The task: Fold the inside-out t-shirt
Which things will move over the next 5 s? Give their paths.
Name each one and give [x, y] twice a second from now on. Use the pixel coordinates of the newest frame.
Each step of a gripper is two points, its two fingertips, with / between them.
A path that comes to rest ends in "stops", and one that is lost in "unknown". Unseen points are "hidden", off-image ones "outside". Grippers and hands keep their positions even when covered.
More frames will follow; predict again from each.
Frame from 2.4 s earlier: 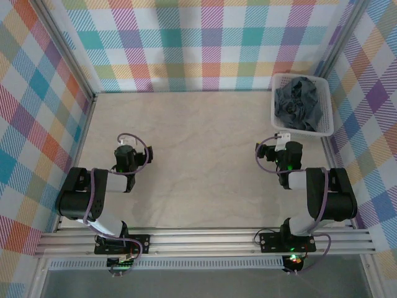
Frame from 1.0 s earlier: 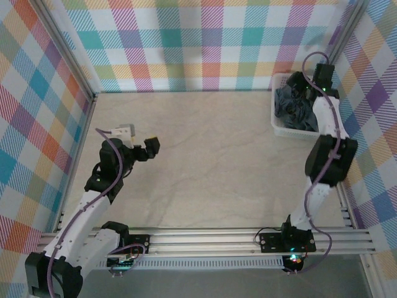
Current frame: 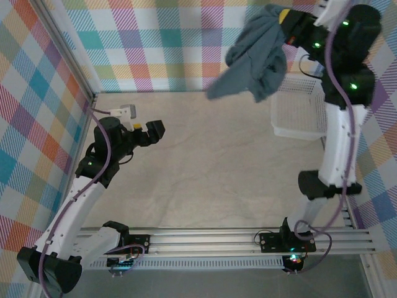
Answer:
gray-blue t-shirt: [254, 57] [198, 154] [199, 158] [199, 158] [181, 147] [137, 154] [147, 164] [191, 160] stops
robot's left gripper: [134, 124]/[156, 120] [127, 135]/[149, 129] [160, 147]/[175, 145] [170, 142]/[170, 142] [138, 110]/[139, 110] [125, 105]/[125, 105] [175, 103]/[176, 103] [177, 120]/[191, 122] [147, 180]/[160, 175] [155, 188]/[166, 185] [154, 184]/[162, 182]
robot's right gripper: [287, 13]/[287, 13] [241, 118]/[250, 123] [226, 147]/[238, 152] [200, 167]/[212, 168] [227, 117]/[227, 117] [258, 85]/[258, 85] [237, 120]/[240, 120] [228, 140]/[239, 138] [235, 174]/[240, 174] [232, 162]/[232, 162] [231, 163]/[231, 163]

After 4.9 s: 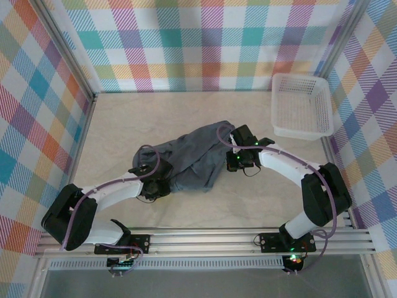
gray-blue t-shirt: [189, 159] [189, 159] [190, 160] [192, 161] [194, 163] [195, 162] [195, 162] [191, 157] [187, 150] [194, 119] [208, 153]
robot's left gripper: [154, 188]/[160, 186] [153, 181]/[161, 177] [148, 146]/[148, 146] [91, 94]/[91, 94] [138, 137]/[145, 136] [159, 151]/[171, 152] [168, 158]/[173, 158] [163, 142]/[163, 142] [142, 113]/[142, 113] [104, 52]/[104, 52] [152, 68]/[163, 65]
robot's right gripper: [231, 163]/[231, 162] [231, 163]/[231, 163] [244, 132]/[244, 132] [302, 80]/[302, 80] [264, 138]/[265, 138] [233, 163]/[244, 154] [236, 166]/[236, 166] [237, 153]/[237, 153] [240, 118]/[240, 118] [258, 57]/[258, 57] [245, 61]/[256, 64]

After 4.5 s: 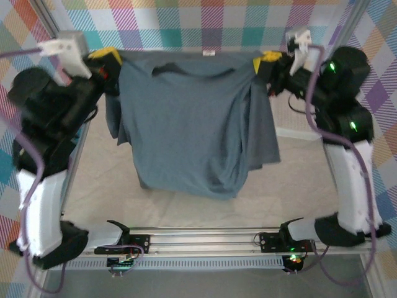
gray-blue t-shirt: [194, 119] [208, 153] [214, 151] [215, 151] [215, 151] [215, 151] [214, 151] [214, 151] [214, 150] [213, 146] [214, 140]
robot's left gripper: [104, 51]/[105, 51] [152, 68]/[163, 66] [179, 103]/[194, 110] [203, 159]/[214, 179] [204, 158]/[215, 178] [202, 157]/[215, 176] [248, 163]/[262, 181] [231, 157]/[246, 170] [205, 161]/[208, 164] [218, 142]/[218, 142] [219, 130]/[220, 131]
robot's right gripper: [258, 56]/[258, 56] [246, 62]/[257, 65] [265, 130]/[276, 138] [270, 183]/[282, 195] [282, 174]/[290, 183] [284, 174]/[284, 174] [282, 159]/[282, 159] [284, 154]/[284, 154] [287, 154]/[287, 154] [245, 146]/[255, 148] [234, 156]/[234, 156]

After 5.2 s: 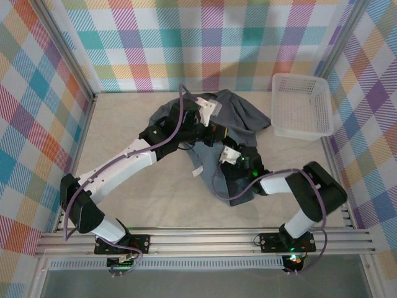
gray-blue t-shirt: [215, 138] [212, 133] [210, 132] [215, 132] [212, 133] [211, 135] [220, 137] [230, 140] [223, 145] [218, 151] [213, 153]
robot's left gripper: [221, 125]/[222, 125] [228, 105]/[228, 106] [246, 93]/[247, 93] [256, 98]/[256, 98] [258, 104]/[258, 104] [185, 75]/[185, 76] [161, 140]/[165, 139] [180, 107]/[196, 108] [188, 129]/[188, 129] [188, 133]/[188, 132] [195, 125]/[196, 125]
robot's right gripper: [234, 145]/[234, 145] [217, 127]/[217, 127] [211, 136]/[211, 136] [209, 136]/[210, 136] [197, 135]/[210, 134] [211, 158]/[211, 158] [223, 120]/[223, 120] [223, 104]/[223, 104] [238, 103]/[238, 103] [240, 181]/[247, 183] [210, 151]/[214, 149]

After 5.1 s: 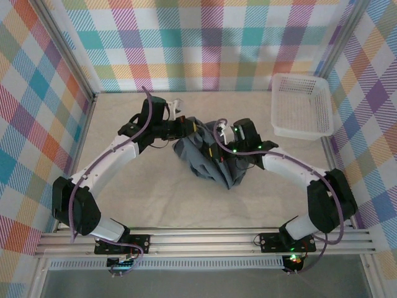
robot's left gripper: [190, 125]/[191, 125] [164, 133]/[177, 132] [192, 133]/[203, 137] [201, 106]/[201, 106] [200, 112]/[200, 112] [190, 111]/[191, 111] [180, 127]/[191, 131] [198, 128]/[198, 128] [193, 121]/[193, 121] [196, 124]/[196, 124] [195, 124]/[195, 124]
robot's right gripper: [211, 149]/[211, 149] [219, 126]/[219, 126] [218, 127]/[218, 127] [231, 124]/[234, 126] [220, 138]/[231, 129] [215, 125]/[215, 125] [217, 123]/[217, 123] [219, 125]/[219, 125] [234, 123]/[237, 125] [208, 137]/[215, 133] [200, 138]/[207, 131]

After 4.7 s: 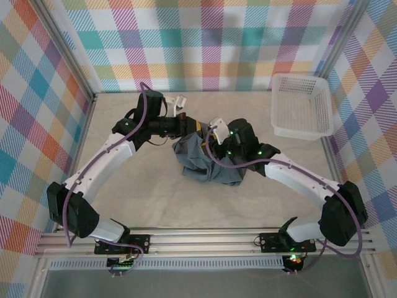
gray-blue t-shirt: [211, 154] [211, 154] [211, 154] [211, 155] [211, 157] [205, 165] [200, 173] [205, 158] [202, 160] stops
robot's left gripper: [197, 124]/[197, 124] [195, 124]/[195, 124] [195, 124]/[195, 124] [192, 125]/[192, 125] [161, 139]/[170, 138] [138, 117]/[154, 114] [185, 142]/[196, 140] [180, 116]/[180, 115] [158, 150]/[158, 150] [174, 157]/[187, 156] [169, 164]/[187, 159]
robot's right gripper: [204, 143]/[212, 135] [210, 130]/[215, 127] [215, 134]/[224, 128] [213, 132]/[219, 129] [207, 138]/[207, 138] [188, 146]/[194, 142] [222, 143]/[230, 144] [237, 115]/[237, 115] [247, 148]/[247, 148] [229, 151]/[242, 150] [207, 160]/[208, 160]

